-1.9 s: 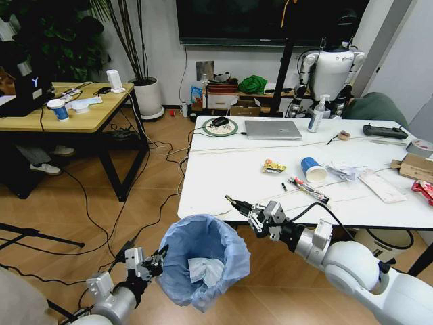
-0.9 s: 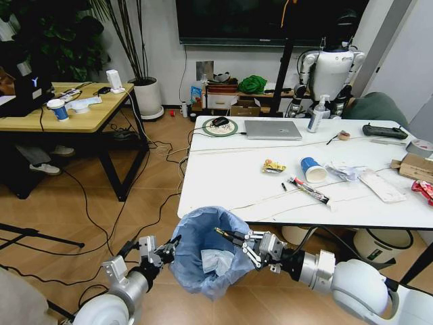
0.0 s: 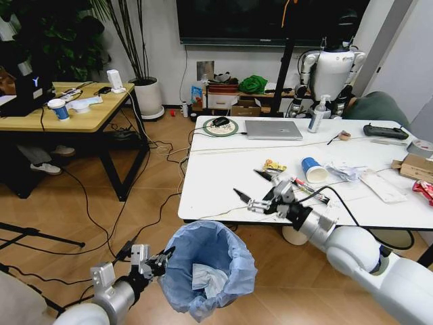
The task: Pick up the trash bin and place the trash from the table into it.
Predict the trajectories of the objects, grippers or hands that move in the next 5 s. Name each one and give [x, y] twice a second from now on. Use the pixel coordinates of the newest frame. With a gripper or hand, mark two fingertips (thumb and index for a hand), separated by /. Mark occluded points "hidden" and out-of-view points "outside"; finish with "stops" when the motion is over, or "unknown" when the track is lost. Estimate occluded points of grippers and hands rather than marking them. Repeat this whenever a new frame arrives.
small black battery: hidden hidden hidden [284, 187] [284, 187] [284, 187] [283, 187] [256, 185] [224, 211] hidden hidden
robot's left gripper: [172, 248]/[173, 248] [178, 239]/[178, 239] [181, 248]/[181, 248] [183, 247]/[183, 247] [184, 249]/[184, 249] [184, 248]/[184, 248] [183, 248]/[183, 248] [185, 246]/[185, 246] [184, 243]/[184, 243] [182, 241]/[182, 241] [181, 239]/[181, 239]
robot's right gripper: [254, 174]/[238, 190] [295, 177]/[271, 189] [309, 195]/[285, 197] [306, 193]/[284, 195] [295, 192]/[275, 194] [293, 191]/[282, 192] [283, 194]/[283, 194] [264, 187]/[263, 187] [224, 218]/[224, 218] [220, 233]/[216, 240] [254, 183]/[237, 198]

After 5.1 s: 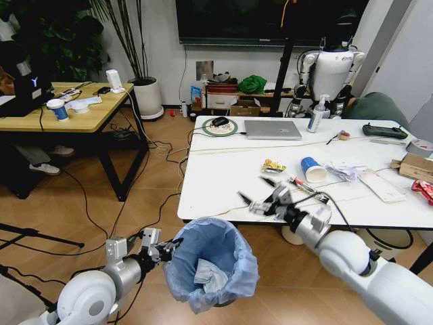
yellow snack wrapper: [273, 167] [273, 167] [273, 167] [273, 167] [272, 166] [271, 164] [268, 162] [264, 153] [241, 176] [213, 207] [205, 229]
robot's right gripper: [262, 177]/[244, 191] [288, 167]/[267, 175] [289, 160]/[270, 168] [285, 162]/[266, 170] [284, 164]/[266, 172] [279, 165]/[269, 169] [274, 169]/[274, 169] [271, 161]/[271, 161] [259, 164]/[259, 164] [215, 212]/[215, 212] [217, 230]/[215, 236]

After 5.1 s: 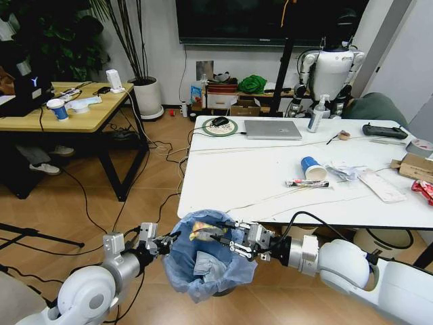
trash bin with blue liner: [210, 255] [207, 256] [208, 255] [208, 256] [210, 259] [211, 261] [212, 263] [203, 273] [195, 274] [192, 272] [194, 265]
yellow snack wrapper: [206, 232] [204, 267] [205, 273] [205, 274] [207, 277] [208, 280] [208, 281] [199, 292] [191, 294] [189, 290] [191, 284]
long red and black wrapper: [307, 183] [307, 183] [307, 183] [307, 183] [299, 184] [277, 184] [255, 183] stops
blue paper cup: [313, 169] [313, 169] [313, 169] [313, 169] [305, 170] [284, 170] [263, 169] stops
crumpled white paper: [344, 172] [344, 172] [344, 172] [344, 172] [337, 172] [316, 172] [295, 172] stops
robot's left gripper: [178, 233]/[178, 233] [178, 233]/[178, 233] [176, 234]/[176, 234] [175, 235]/[175, 235] [178, 237]/[178, 237] [179, 238]/[179, 238] [179, 239]/[179, 239] [169, 250]/[169, 250] [163, 251]/[163, 251] [161, 248]/[161, 248] [161, 242]/[161, 242]
robot's right gripper: [218, 226]/[214, 236] [229, 193]/[217, 217] [313, 150]/[291, 158] [352, 188]/[328, 191] [366, 189]/[340, 192] [369, 190]/[342, 194] [365, 190]/[337, 197] [321, 165]/[299, 183] [305, 164]/[289, 184] [285, 166]/[272, 184] [269, 176]/[258, 193]

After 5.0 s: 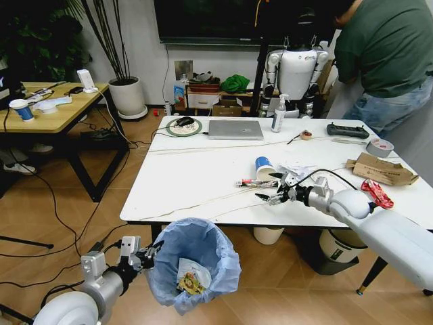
trash bin with blue liner: [194, 265] [195, 272] [196, 273] [195, 272] [195, 271] [196, 269] [196, 268] [204, 261] [210, 261] [217, 263] [222, 265]
yellow snack wrapper: [191, 284] [192, 290] [193, 292] [193, 291] [193, 289] [193, 288] [194, 286] [201, 280] [207, 279] [212, 281] [218, 283]
long red and black wrapper: [258, 183] [258, 183] [258, 183] [258, 183] [258, 183] [257, 181] [256, 179] [232, 187] [227, 206] [226, 221] [225, 224]
human hand on the right: outside outside outside outside [340, 85]/[338, 88] [341, 90]/[339, 94] [342, 95]/[340, 100] [342, 94]/[341, 98] [342, 92]/[341, 96] stops
robot's left gripper: [161, 242]/[161, 242] [162, 248]/[163, 248] [163, 250]/[163, 250] [162, 250]/[163, 250] [162, 248]/[162, 248] [163, 245]/[163, 245] [163, 246]/[164, 246] [170, 239]/[170, 239] [179, 236]/[179, 236] [181, 237]/[181, 237] [187, 240]/[187, 240]
robot's right gripper: [269, 176]/[258, 193] [274, 177]/[263, 193] [275, 177]/[264, 193] [274, 178]/[263, 194] [270, 177]/[261, 190] [268, 183]/[265, 187] [267, 186]/[267, 186] [251, 189]/[251, 189] [242, 217]/[242, 218] [247, 223]/[247, 223] [241, 230]/[241, 231]

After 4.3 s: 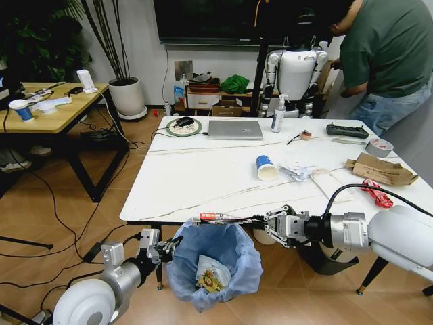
trash bin with blue liner: [214, 263] [220, 264] [225, 266] [225, 267] [216, 268] [208, 268] [202, 269] stops
yellow snack wrapper: [210, 280] [215, 282] [221, 284] [221, 286] [214, 287] [206, 288] [201, 289] stops
long red and black wrapper: [226, 219] [225, 223] [224, 226] [219, 230] [210, 238] [200, 245] [193, 250] stops
human hand on the right: [342, 91]/[341, 95] [342, 91]/[341, 94] [342, 90]/[340, 93] [341, 88]/[340, 91] [341, 85]/[339, 88] [340, 82]/[338, 85] [339, 79]/[337, 83] [339, 78]/[336, 82] outside outside outside
robot's left gripper: [181, 237]/[181, 237] [183, 238]/[183, 238] [192, 240]/[192, 240] [193, 239]/[193, 239] [190, 241]/[190, 241] [178, 246]/[178, 246] [167, 245]/[167, 245] stops
robot's right gripper: [247, 222]/[247, 222] [242, 228]/[242, 228] [242, 229]/[242, 229] [244, 229]/[244, 229] [243, 222]/[243, 240] [270, 154]/[251, 177] [297, 161]/[276, 172] [294, 163]/[274, 172] [287, 161]/[268, 170] [281, 161]/[270, 166] [275, 164]/[274, 165]

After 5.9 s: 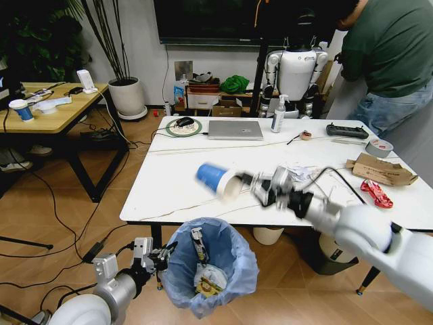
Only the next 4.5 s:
blue paper cup: [219, 181] [204, 236] [216, 252] [213, 254] stops
crumpled white paper: [298, 172] [298, 172] [298, 172] [298, 172] [298, 172] [298, 172] [297, 172] [295, 170] [290, 164] [284, 154]
human hand on the right: outside outside outside outside outside outside outside [342, 77]/[339, 81] [343, 83]/[341, 87] [345, 86]/[343, 90]
robot's right gripper: [233, 177]/[233, 177] [221, 223]/[221, 223] [233, 194]/[226, 211] [295, 144]/[272, 157] [304, 159]/[282, 164] [315, 168]/[294, 165] [312, 171]/[293, 164] [304, 170]/[290, 166] [296, 169]/[294, 168] [294, 163]/[294, 163]

